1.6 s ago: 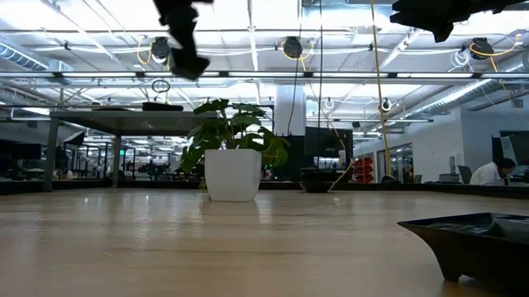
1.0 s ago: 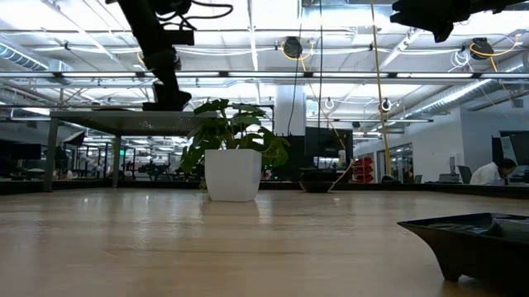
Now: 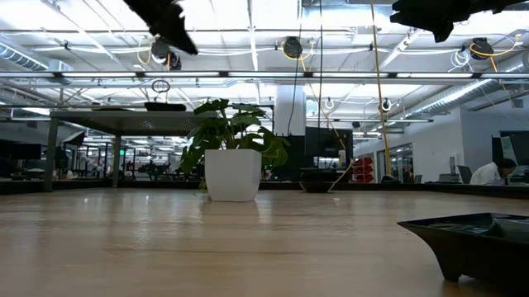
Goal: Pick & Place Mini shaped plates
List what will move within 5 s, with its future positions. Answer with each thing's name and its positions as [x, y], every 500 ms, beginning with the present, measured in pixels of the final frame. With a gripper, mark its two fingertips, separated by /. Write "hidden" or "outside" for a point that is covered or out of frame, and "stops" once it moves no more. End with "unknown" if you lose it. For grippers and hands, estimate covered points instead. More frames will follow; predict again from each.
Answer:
robot's left gripper: [193, 55]/[197, 55] [215, 19]/[221, 14] outside outside stops
robot's right gripper: [393, 9]/[392, 19] [393, 9]/[392, 19] [393, 9]/[392, 19] [392, 7]/[391, 19] [387, 9]/[387, 21] [362, 28]/[365, 37] [341, 73]/[346, 80] [348, 135]/[352, 134] [315, 156]/[316, 152] [313, 184]/[314, 178] [316, 187]/[317, 185]

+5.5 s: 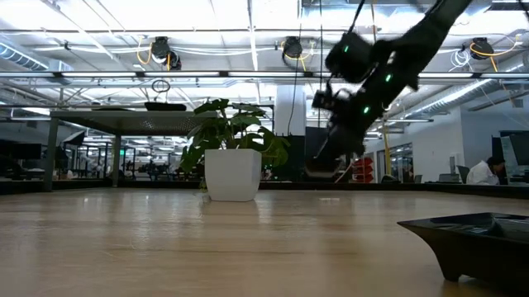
black oval mini dish: [322, 167] [320, 130] [303, 95] [301, 165] [292, 195] [288, 200] stops
robot's left gripper: outside outside outside outside outside outside [263, 4]/outside [278, 25]/outside [268, 63]/[248, 43] [263, 92]/[234, 85] [267, 179]/[236, 194]
robot's right gripper: [319, 159]/[319, 159] [341, 96]/[341, 96] [325, 47]/[325, 47] [319, 137]/[319, 137] [290, 121]/[286, 126] [329, 24]/[318, 41] [396, 22]/[387, 31] [415, 55]/[410, 63] [414, 83]/[410, 92] [411, 78]/[407, 89] [412, 77]/[407, 90]

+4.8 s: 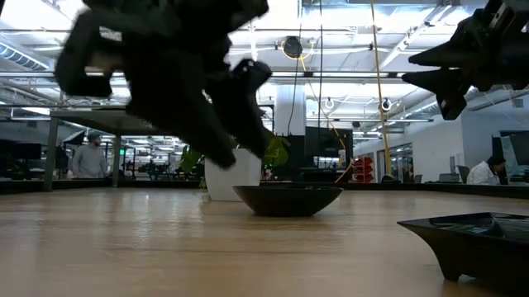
black oval mini dish: [288, 200] [288, 200] [304, 163] [338, 61] [321, 16] [251, 32] [179, 48] [132, 75] [119, 99] [117, 103] [115, 107]
robot's left gripper: [267, 150]/[234, 158] [269, 185]/[244, 204] [269, 180]/[268, 181] [360, 12]/[360, 12] [325, 5]/[325, 5] [255, 34]/[255, 34] [182, 34]/[182, 34] [129, 73]/[129, 73] [126, 103]/[126, 103] [129, 103]/[128, 105] [146, 67]/[147, 71]

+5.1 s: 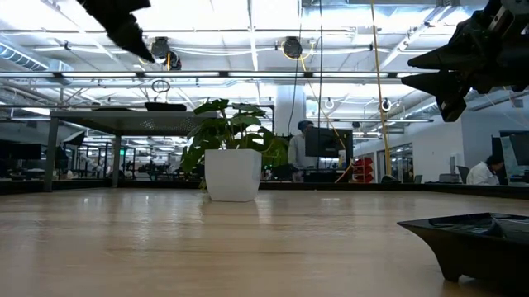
black square footed dish: [491, 247] [491, 247] [491, 247] [491, 247] [491, 247] [491, 247] [491, 247] [491, 247] [491, 247] [491, 247] [505, 251]
robot's left gripper: [152, 59]/[155, 63] [207, 47]/[208, 45] [274, 9]/outside outside outside outside outside outside outside outside outside
robot's right gripper: [412, 78]/[407, 91] [412, 78]/[407, 91] [412, 78]/[407, 91] [412, 78]/[407, 91] [413, 32]/[406, 49] [416, 5]/[409, 23] [380, 22]/[380, 34] [383, 41]/[372, 63] [434, 70]/[405, 107] [447, 182]/[399, 201] [514, 221]/[458, 228]

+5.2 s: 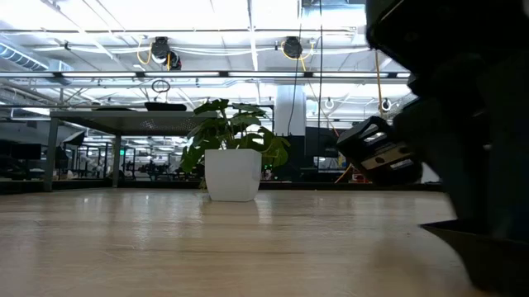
black square footed dish: [514, 254] [318, 162] [212, 152] [228, 174] [231, 185] [235, 196] [236, 203] stops
robot's right gripper: [502, 228]/[494, 229] [302, 142]/[302, 142] [235, 142]/[236, 142] [249, 161]/[249, 161] [257, 188]/[257, 189] [261, 101]/[264, 115] [469, 114]/[467, 120] outside outside outside [392, 107]/[392, 107]

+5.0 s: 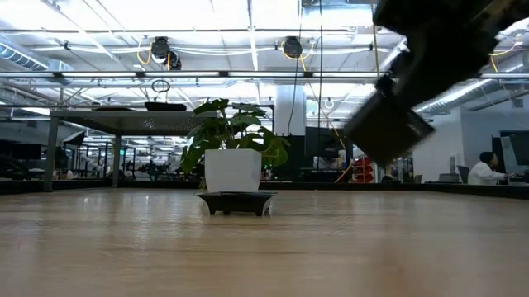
black square footed dish: [388, 130] [350, 169] [323, 199] [323, 199] [323, 199] [323, 199] [323, 199] [323, 199] hidden hidden [323, 199]
black square footed dish: hidden hidden hidden hidden hidden hidden hidden hidden [363, 192] [326, 208] [325, 216]
robot's right gripper: [392, 107]/[392, 107] [338, 160]/[338, 160] [317, 161]/[312, 161] [449, 76]/[431, 99] outside outside outside [494, 164]/[494, 164] [350, 185]/[350, 186] [333, 179]/[328, 183] [348, 60]/[336, 79]

